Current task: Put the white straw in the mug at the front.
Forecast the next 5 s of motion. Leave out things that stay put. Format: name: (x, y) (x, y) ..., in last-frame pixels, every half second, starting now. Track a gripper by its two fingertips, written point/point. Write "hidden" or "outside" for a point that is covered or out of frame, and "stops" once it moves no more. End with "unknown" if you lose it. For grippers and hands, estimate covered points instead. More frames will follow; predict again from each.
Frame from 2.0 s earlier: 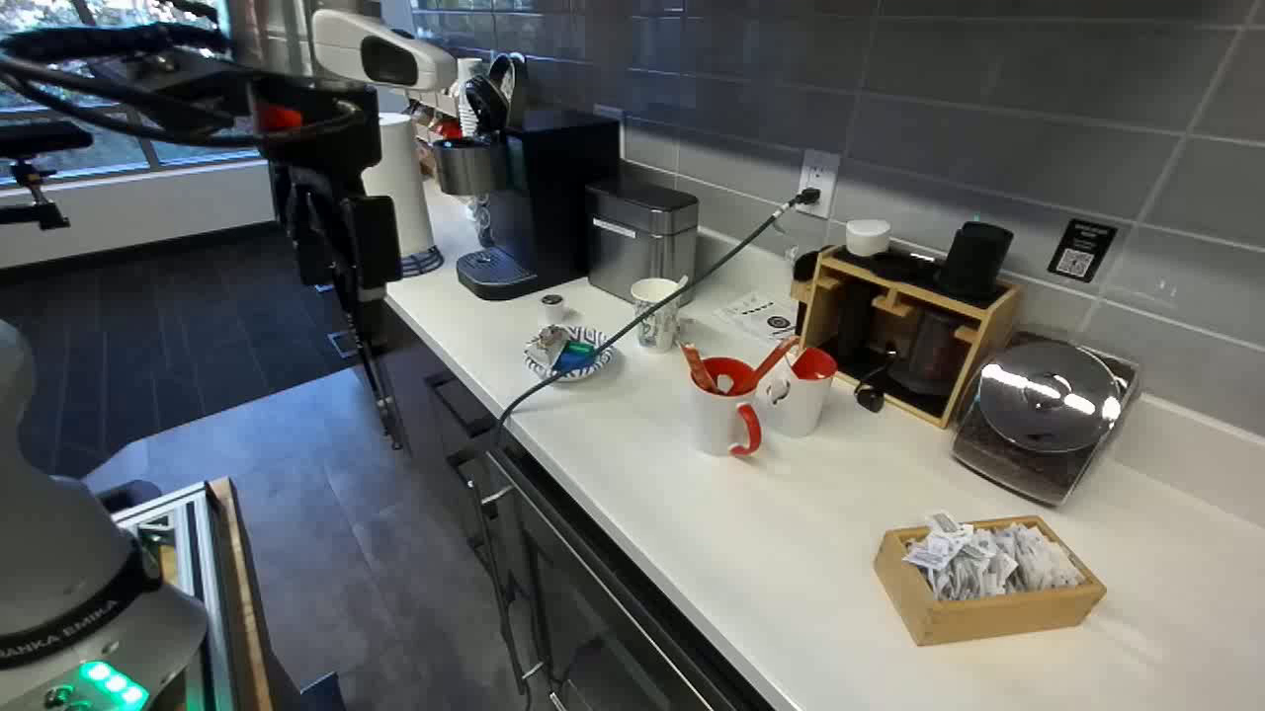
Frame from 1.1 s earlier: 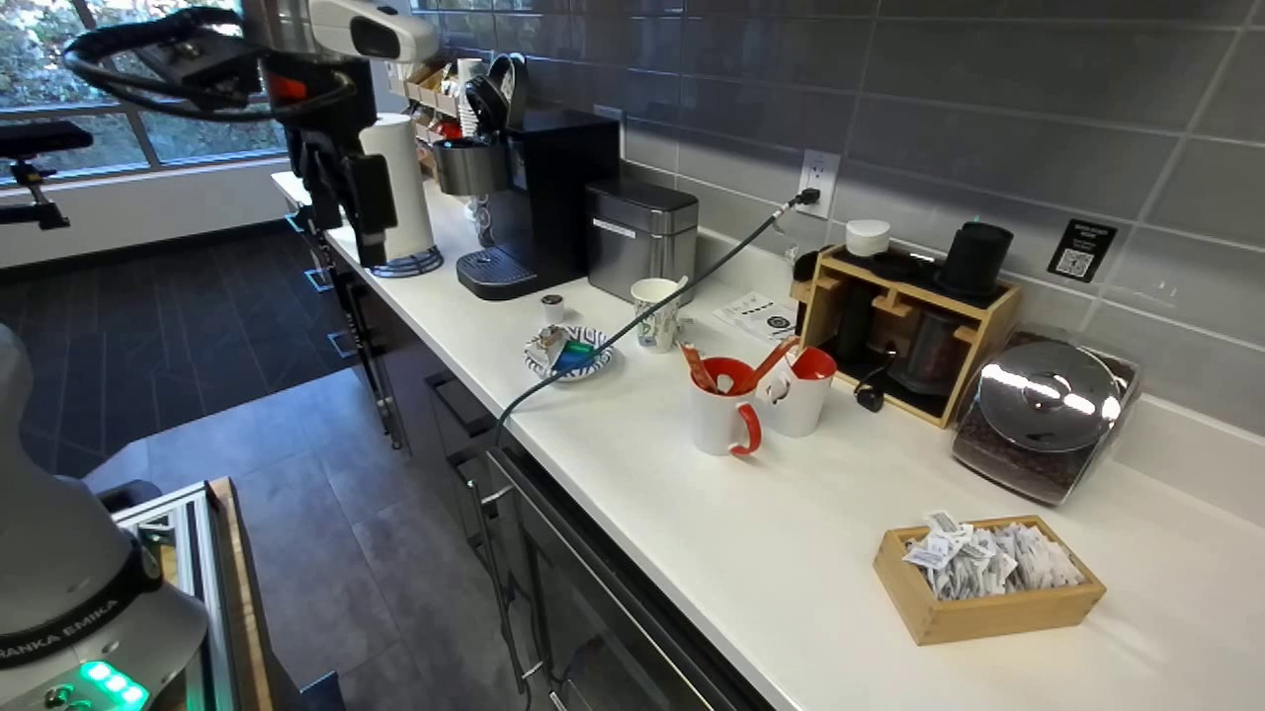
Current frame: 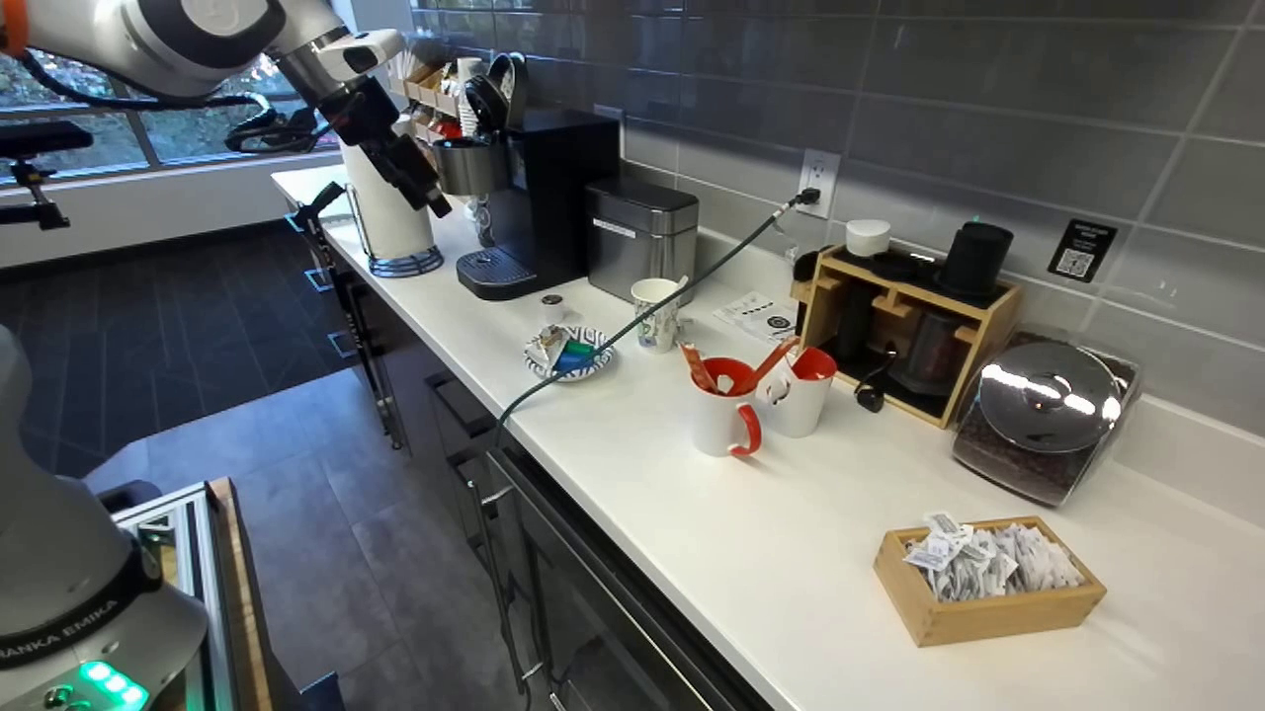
gripper: (447, 214)/(424, 209) (440, 228)/(432, 222) (477, 247)/(489, 237) (518, 256)/(536, 247) (518, 254)/(536, 236) (559, 261)/(573, 233) (562, 256)/(576, 229) (608, 249)/(618, 223) (647, 245)/(644, 230) (656, 263)/(648, 252) (650, 271)/(648, 258)

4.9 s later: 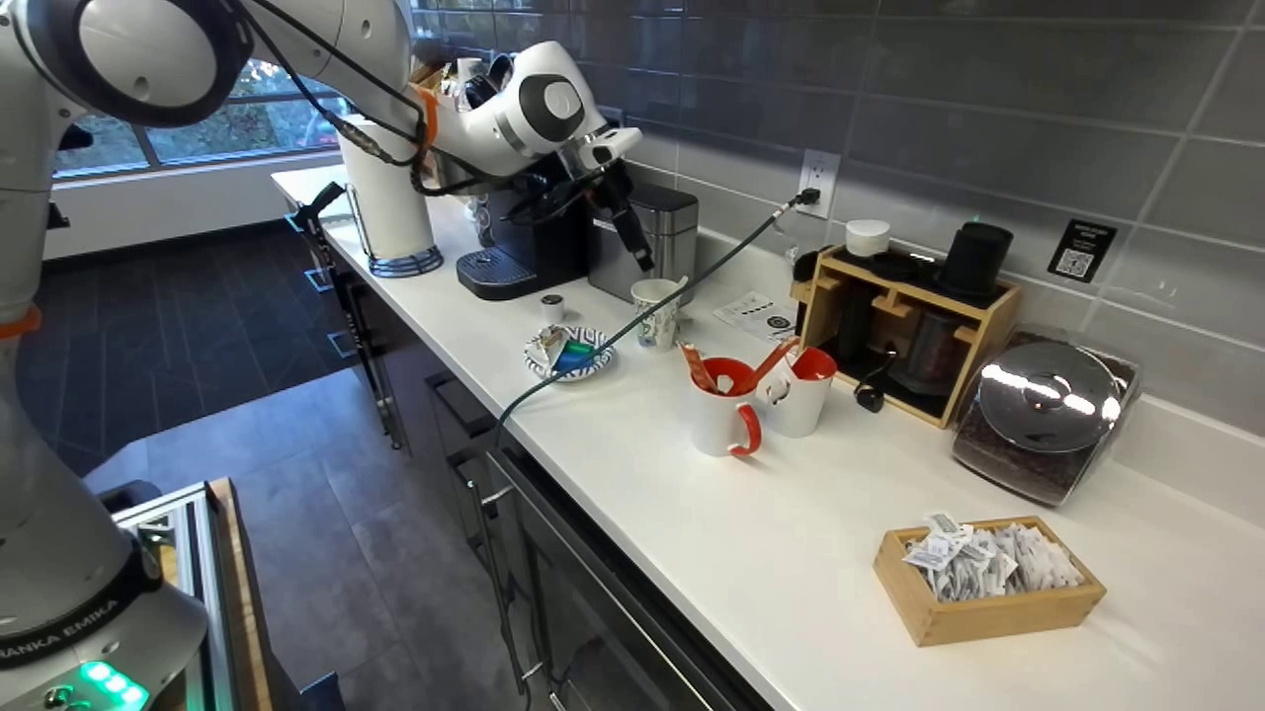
white straw: (666, 310) (666, 310) (666, 310) (666, 310) (667, 306) (674, 274) (681, 241) (719, 224) (772, 253) (787, 278) (758, 298)
gripper: (651, 268)/(648, 256) (655, 281)/(656, 266) (670, 281)/(672, 266) (682, 288)/(683, 276) (689, 280)/(689, 278) (691, 266)/(691, 265) (702, 208)/(702, 208) (744, 180)/(745, 179) (802, 213)/(803, 212) (823, 223)/(825, 222) (783, 239)/(784, 239)

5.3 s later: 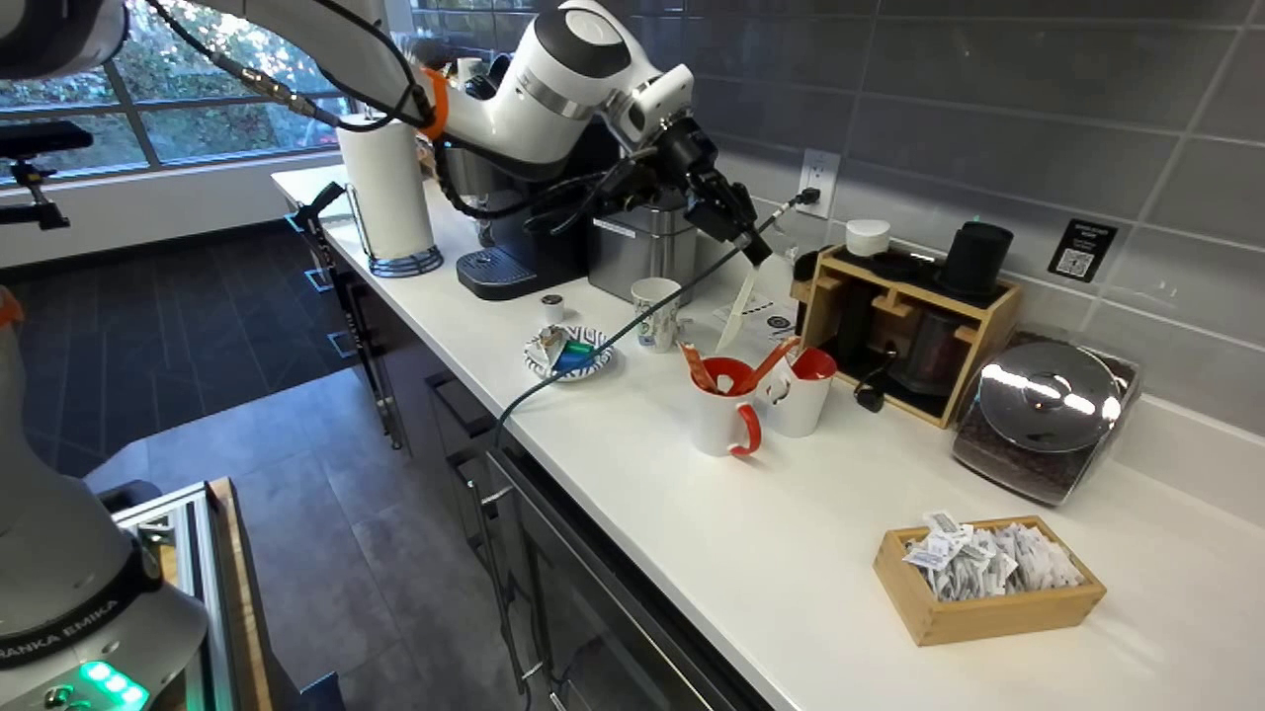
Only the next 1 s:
white straw: (737, 308) (728, 328) (719, 348)
gripper: (765, 258)/(766, 257) (759, 290)/(761, 289) (742, 300)/(758, 289)

